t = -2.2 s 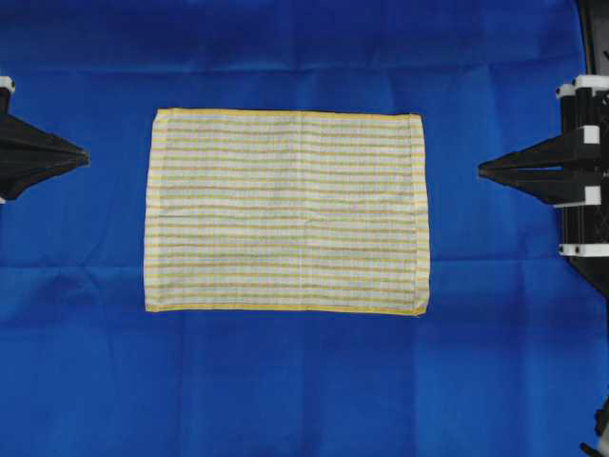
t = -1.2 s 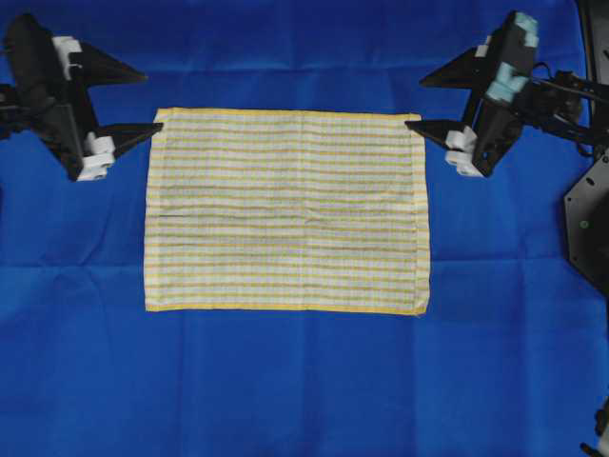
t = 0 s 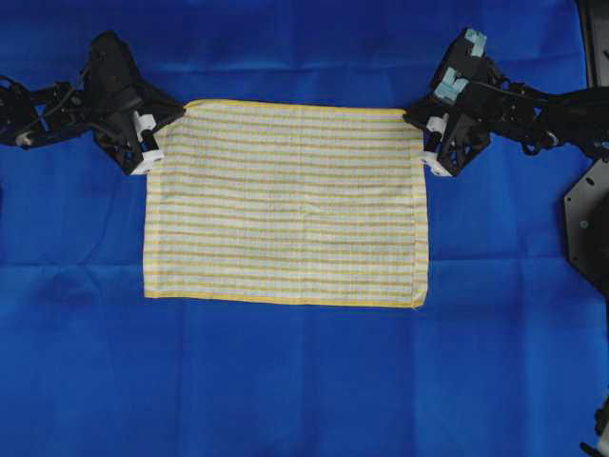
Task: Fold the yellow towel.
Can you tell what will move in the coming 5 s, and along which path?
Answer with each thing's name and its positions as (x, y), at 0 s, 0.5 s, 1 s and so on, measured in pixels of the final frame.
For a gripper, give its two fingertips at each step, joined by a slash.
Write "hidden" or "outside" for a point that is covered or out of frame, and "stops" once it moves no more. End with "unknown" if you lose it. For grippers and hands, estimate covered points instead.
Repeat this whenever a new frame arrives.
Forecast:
yellow striped towel: (286, 204) (285, 199) (284, 199) (283, 220) (282, 241) (281, 247) stops
robot's left gripper: (176, 108)/(178, 113) (170, 100)/(173, 105) (169, 103)/(171, 109) (164, 168)/(165, 173) (160, 247)/(160, 253) (158, 258)/(158, 264) (160, 265)/(159, 271) (155, 224)/(155, 272) (159, 187)/(164, 232) (161, 182)/(167, 225) (159, 196)/(160, 202)
robot's right gripper: (410, 116)/(415, 110) (410, 102)/(415, 95) (412, 105)/(416, 98) (408, 166)/(412, 158) (409, 241)/(411, 233) (406, 259)/(407, 251) (411, 276)/(413, 267) (405, 293)/(411, 241) (404, 223)/(422, 178) (398, 225)/(417, 182) (407, 207)/(409, 200)

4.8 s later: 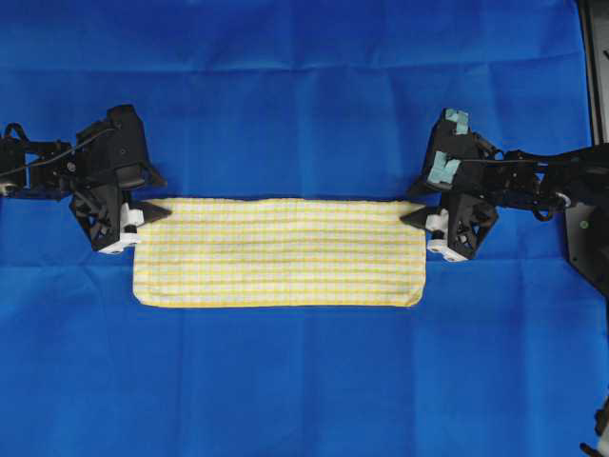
yellow striped towel: (280, 252) (279, 247) (278, 237) (284, 208) (298, 180) (320, 161) (338, 163) (352, 170) (343, 175) (333, 181) (318, 189)
robot's left gripper: (161, 183)/(166, 212) (161, 190)/(162, 194) (166, 174)/(167, 178) (156, 167)/(157, 172) (174, 229)/(174, 233) (240, 279)/(240, 284) (343, 304)/(344, 309) (384, 308)/(385, 314) (380, 309)/(381, 315) (342, 305)/(342, 310) (301, 306)/(301, 311)
robot's right gripper: (402, 218)/(414, 189) (406, 206)/(409, 200) (408, 197)/(410, 190) (421, 184)/(423, 177) (410, 96)/(414, 91) (382, 41)/(386, 36) (355, 16)/(360, 12) (356, 18)/(361, 14) (358, 21)/(363, 17) (330, 29)/(334, 25) (277, 37)/(282, 32)

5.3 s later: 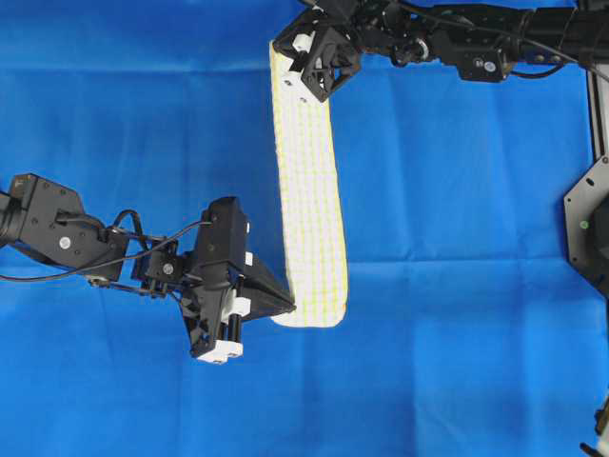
yellow striped towel: (310, 193) (296, 193) (285, 191) (285, 191) (285, 191) (285, 191) (285, 190) (286, 185) (286, 179) stops
robot's left gripper: (294, 305)/(294, 310) (279, 289)/(277, 337) (211, 227)/(212, 273) (186, 166)/(191, 218) (194, 129)/(206, 184) (216, 48)/(242, 97) (232, 44)/(257, 82) (255, 53)/(259, 58) (256, 53)/(259, 58) (264, 48)/(267, 53) (266, 65)/(268, 70)
robot's right gripper: (275, 37)/(279, 32) (257, 60)/(289, 20) (298, 50)/(328, 12) (350, 106)/(374, 62) (346, 104)/(370, 59) (315, 64)/(346, 27) (306, 72)/(337, 41) (319, 61)/(325, 56) (319, 56)/(325, 52) (331, 42)/(337, 37) (331, 52)/(337, 47)

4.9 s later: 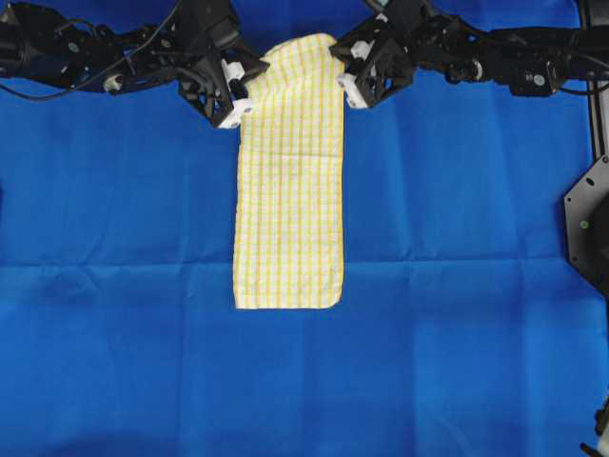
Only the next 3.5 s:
yellow striped towel: (290, 176) (289, 197) (289, 212) (288, 228) (287, 240) stops
robot's left gripper: (265, 60)/(268, 66) (259, 113)/(261, 119) (259, 223)/(259, 229) (257, 279)/(257, 286) (258, 283)/(258, 290) (257, 255)/(257, 303) (214, 242)/(211, 288) unknown
robot's right gripper: (333, 46)/(339, 41) (331, 106)/(337, 100) (332, 195)/(336, 188) (329, 239)/(332, 231) (326, 260)/(329, 252) (318, 285)/(334, 234) (369, 272)/(373, 215) unknown

